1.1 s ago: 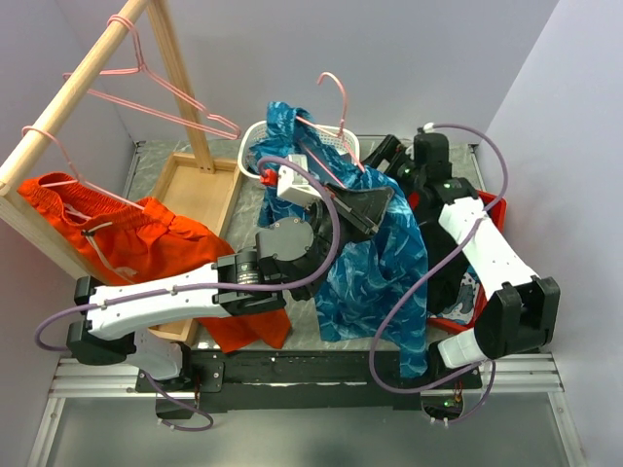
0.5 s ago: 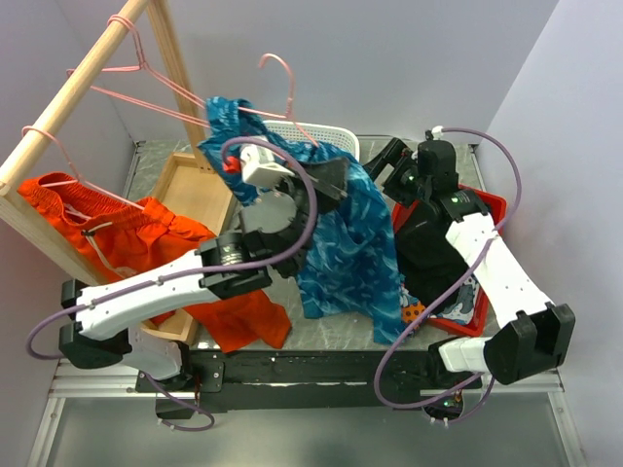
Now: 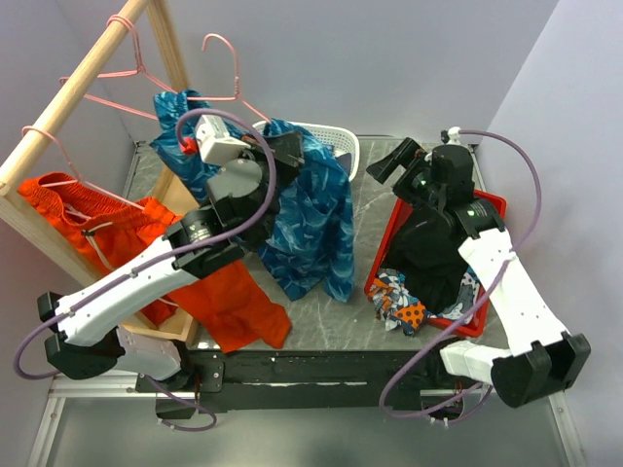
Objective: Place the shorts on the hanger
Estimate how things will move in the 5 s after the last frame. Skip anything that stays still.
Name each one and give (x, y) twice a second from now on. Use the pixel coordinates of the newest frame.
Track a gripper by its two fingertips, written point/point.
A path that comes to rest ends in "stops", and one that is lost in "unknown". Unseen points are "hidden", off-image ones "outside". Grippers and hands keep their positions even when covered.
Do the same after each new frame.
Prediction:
blue patterned shorts: (280, 199) (244, 185) (219, 187) (206, 189) (195, 191) (193, 196) (193, 203) stops
pink wire hanger: (234, 107) (181, 97) (148, 100) (131, 112) (117, 124) (113, 136) (111, 146) stops
robot's left gripper: (296, 132)/(296, 132) (247, 114)/(247, 114) (214, 113)/(214, 113) (194, 117)/(194, 117) (180, 128)/(180, 128) (180, 146)/(182, 135) (176, 166)/(188, 134) (187, 165)/(206, 138) (179, 164)/(200, 141) (265, 151)/(297, 140) (314, 247)/(349, 252)
robot's right gripper: (370, 168)/(394, 187) (377, 171)/(401, 189) (376, 174)/(401, 192) (376, 175)/(401, 192) (375, 175)/(400, 192) (374, 177)/(398, 194) (364, 188)/(389, 203) (363, 190)/(389, 202) (363, 190)/(389, 201) (382, 195)/(408, 209) (402, 225)/(426, 244)

